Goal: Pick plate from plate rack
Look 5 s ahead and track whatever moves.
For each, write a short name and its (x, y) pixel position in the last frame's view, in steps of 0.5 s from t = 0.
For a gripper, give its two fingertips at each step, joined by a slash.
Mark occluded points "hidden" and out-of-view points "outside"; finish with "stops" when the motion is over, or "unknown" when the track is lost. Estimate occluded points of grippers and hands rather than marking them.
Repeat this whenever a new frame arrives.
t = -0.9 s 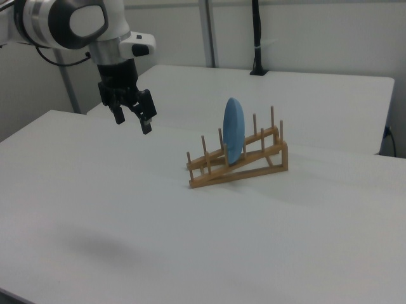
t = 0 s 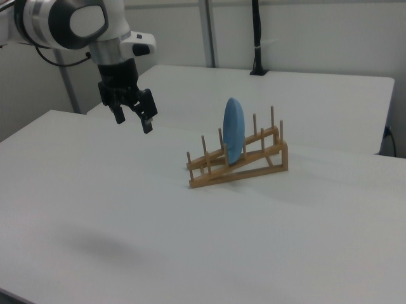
blue plate: (233, 130) (233, 130) (233, 130) (233, 130) (234, 130) (234, 126) (239, 105) (240, 89) (204, 124) (168, 158) (142, 187)
gripper: (149, 131)/(124, 123) (171, 120)/(146, 113) (213, 106)/(189, 103) (236, 109)/(220, 110) (247, 115)/(234, 116) (245, 118)/(242, 119) (248, 104)/(247, 105) (257, 79)/(255, 79) (239, 103)/(238, 103) (199, 145)/(197, 144) (171, 185)/(168, 185)

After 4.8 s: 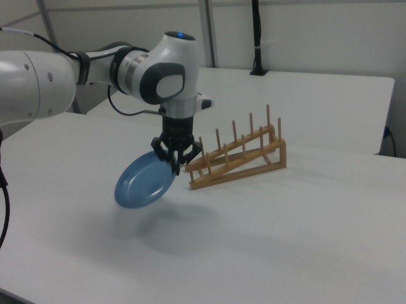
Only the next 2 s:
blue plate: (145, 179) (137, 199) (128, 219) (123, 230) (123, 230)
gripper: (179, 173)/(177, 173) (164, 209)/(161, 209) (166, 224)/(156, 223) (182, 190)/(150, 188) (161, 138)/(133, 133)

